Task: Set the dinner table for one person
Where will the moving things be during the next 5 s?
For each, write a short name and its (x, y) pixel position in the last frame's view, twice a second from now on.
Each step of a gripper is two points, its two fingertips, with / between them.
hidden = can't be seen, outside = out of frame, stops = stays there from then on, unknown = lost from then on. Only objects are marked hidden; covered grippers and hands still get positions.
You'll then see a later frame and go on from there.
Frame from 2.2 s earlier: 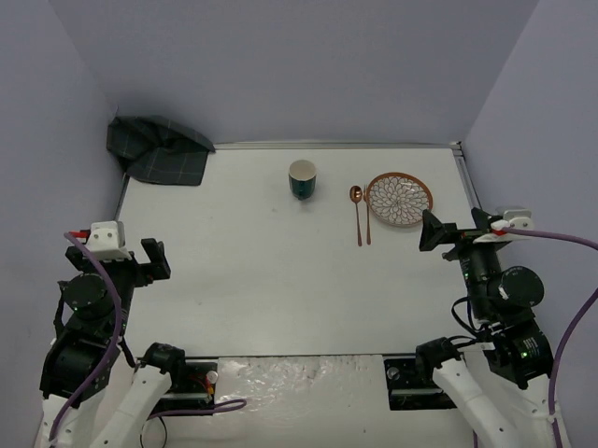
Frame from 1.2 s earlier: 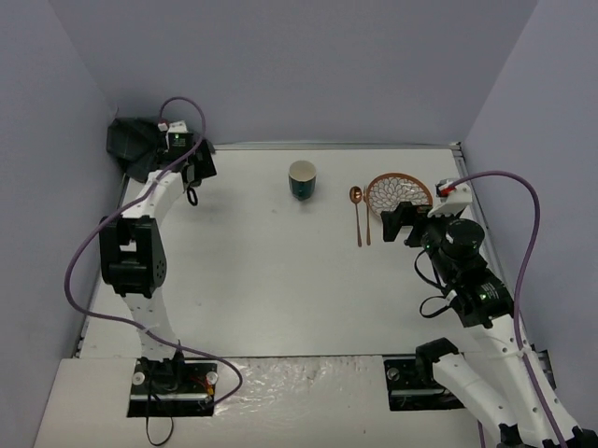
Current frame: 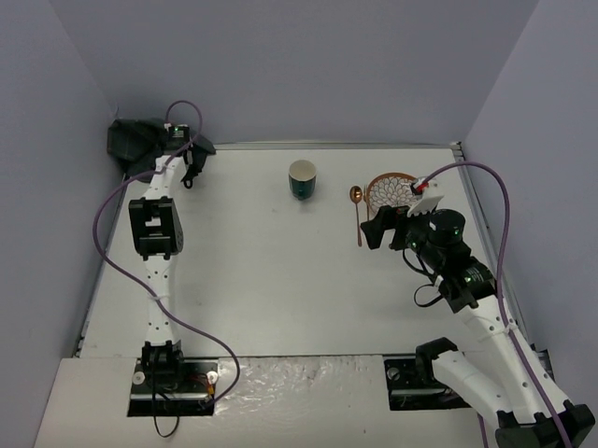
dark checked cloth placemat: (157, 152) (182, 171) (240, 233) (262, 262) (262, 266) (262, 266) (262, 266) (262, 266) (258, 263) stops
left gripper: (193, 150)/(190, 152) (201, 159)/(197, 161) (251, 263)/(246, 263) (262, 259)/(252, 261) (262, 219)/(250, 222) (279, 218)/(269, 221) (288, 215)/(280, 216) (285, 210)/(281, 208) (234, 165)/(240, 167) (213, 152)/(215, 157) (229, 174)/(217, 179)
right gripper: (363, 225)/(402, 211) (361, 225)/(400, 211) (353, 231)/(392, 215) (337, 231)/(371, 224) (322, 232)/(353, 231) (316, 237)/(352, 231) (314, 239)/(355, 231) (315, 240)/(355, 231) (315, 240)/(356, 231) (313, 240)/(355, 230) (310, 239)/(353, 230)

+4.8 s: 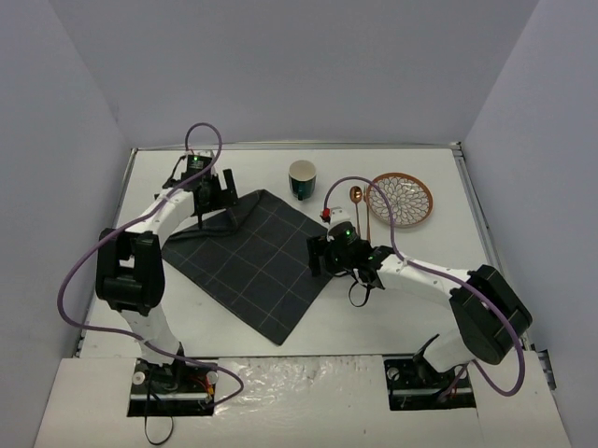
dark checked cloth placemat: (256, 261) (256, 261) (256, 260) (253, 254) (252, 256) (252, 256) (249, 265) (246, 275) (246, 275) (232, 281) (212, 288)
left gripper: (228, 171)/(214, 175) (232, 178)/(221, 185) (229, 184)/(226, 186) (225, 160)/(222, 162) (229, 161)/(216, 164) (227, 191)/(215, 196) (217, 194)/(204, 200) (205, 195)/(191, 201) (242, 199)/(229, 202) (217, 200)/(205, 206) (178, 216)/(167, 223)
right gripper: (310, 239)/(353, 230) (310, 239)/(353, 230) (310, 239)/(353, 230) (309, 240)/(353, 230) (305, 242)/(348, 230) (281, 250)/(321, 230) (284, 248)/(326, 227) (289, 245)/(335, 223) (306, 232)/(353, 220) (288, 239)/(331, 223) (266, 240)/(306, 220)

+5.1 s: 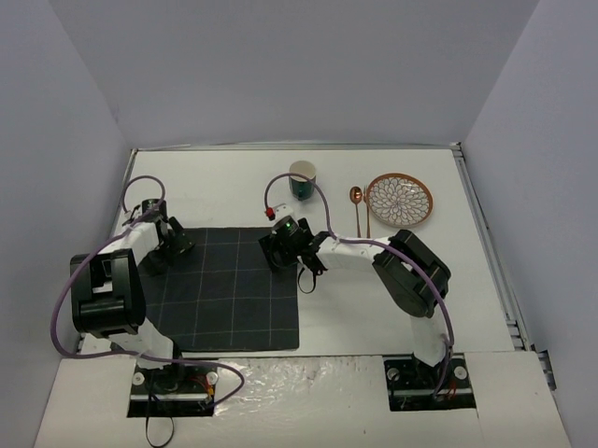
left gripper: (173, 218)/(162, 226) (174, 212)/(163, 219) (174, 211)/(163, 217) (161, 190)/(149, 200) (167, 216)/(154, 225) (169, 227)/(158, 234) (167, 229)/(157, 237) (160, 229)/(150, 238) (154, 226)/(143, 235) (136, 190)/(124, 202) (172, 226)/(156, 236)
right gripper: (263, 240)/(303, 219) (262, 238)/(303, 219) (264, 238)/(305, 220) (266, 228)/(308, 211) (262, 260)/(291, 248) (269, 283)/(289, 273) (271, 285)/(290, 275) (270, 284)/(290, 275) (265, 279)/(286, 269) (274, 247)/(306, 234) (375, 211)/(392, 184)

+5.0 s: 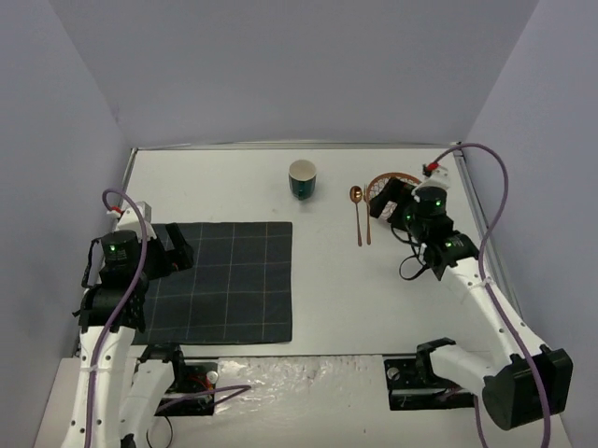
patterned plate with brown rim: (399, 199) (399, 199) (399, 199) (399, 199) (403, 200) (398, 185) (292, 211) (221, 262) (197, 275) stops
left gripper: (172, 225)/(156, 235) (173, 237)/(158, 249) (172, 239)/(157, 251) (171, 240)/(156, 252) (171, 240)/(156, 252) (171, 240)/(156, 252) (168, 240)/(154, 252) (163, 241)/(149, 254) stops
right gripper: (372, 211)/(389, 182) (416, 208)/(430, 212) (410, 212)/(420, 219) (412, 215)/(416, 220) (420, 217)/(423, 221) (420, 203)/(423, 206) (324, 211)/(326, 215) (250, 248)/(252, 252) (226, 260)/(228, 264) (222, 264)/(225, 267) (229, 246)/(248, 248)

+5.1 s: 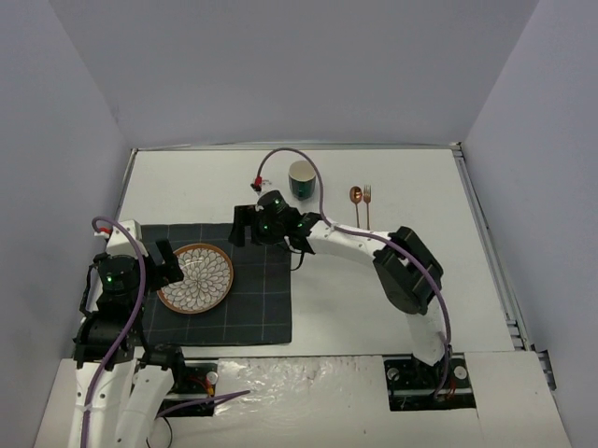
dark green mug: (302, 179) (302, 179) (302, 179) (302, 180) (308, 183) (308, 187) (283, 200) (267, 217) (268, 226) stops
right gripper: (232, 241)/(255, 242) (284, 173)/(329, 166) (288, 169)/(328, 163) (294, 168)/(325, 164) (304, 172)/(321, 171) (310, 178)/(316, 178) (289, 192)/(295, 194) (275, 208)/(279, 210) (276, 214)/(285, 215) (302, 198)/(330, 195) (346, 175)/(386, 170)

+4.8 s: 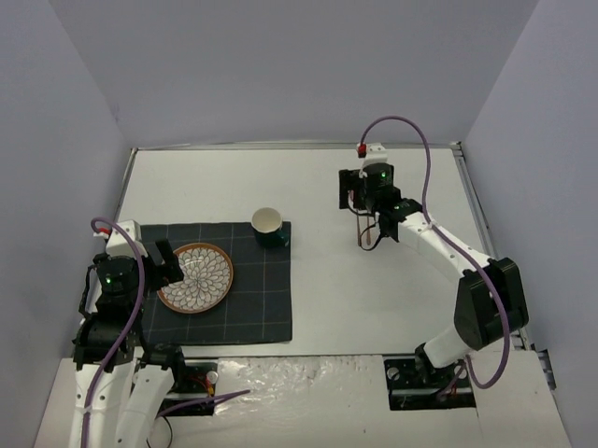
copper spoon: (357, 213) (357, 213) (357, 213) (361, 218) (342, 232) (303, 254) (273, 285) (266, 295) stops
right gripper: (344, 173)/(389, 167) (348, 177)/(382, 174) (352, 184)/(379, 181) (357, 196)/(370, 195) (338, 215)/(344, 215) (301, 241)/(306, 241) (269, 270)/(275, 270) (262, 280)/(267, 280) stops

